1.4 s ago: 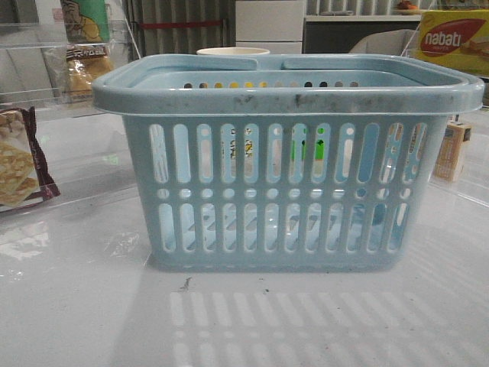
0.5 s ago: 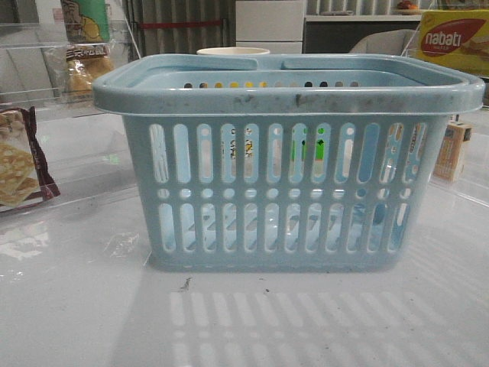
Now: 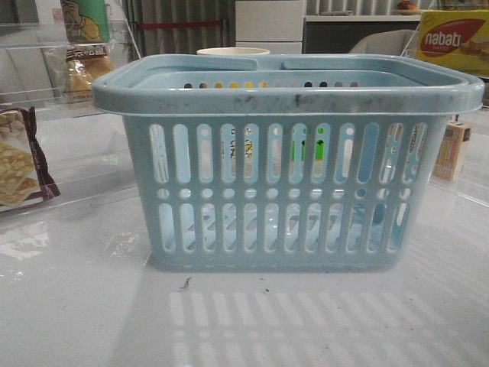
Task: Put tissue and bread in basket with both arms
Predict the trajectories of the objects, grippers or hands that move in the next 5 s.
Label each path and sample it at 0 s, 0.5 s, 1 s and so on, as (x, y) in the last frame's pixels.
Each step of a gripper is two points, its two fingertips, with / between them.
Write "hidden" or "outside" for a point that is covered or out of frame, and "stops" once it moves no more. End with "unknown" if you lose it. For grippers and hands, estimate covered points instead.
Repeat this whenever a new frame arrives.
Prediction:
black tissue pack: hidden hidden hidden hidden hidden hidden hidden (289, 47) (338, 165) (364, 227) (364, 227)
robot's left gripper: outside outside outside outside outside outside outside outside outside outside/(19, 66) (35, 42)/(83, 40)
robot's right gripper: outside outside outside outside outside outside outside (354, 26)/(377, 29) (348, 33)/(395, 35) outside outside

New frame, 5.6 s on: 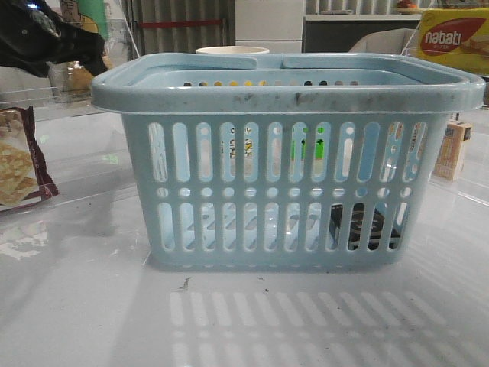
bread in clear wrapper: (87, 72) (86, 71) (109, 2) (221, 38) (220, 186) (242, 200) stops
robot's left gripper: (65, 77)/(105, 76) (79, 79)/(94, 79) outside outside outside outside outside outside stops

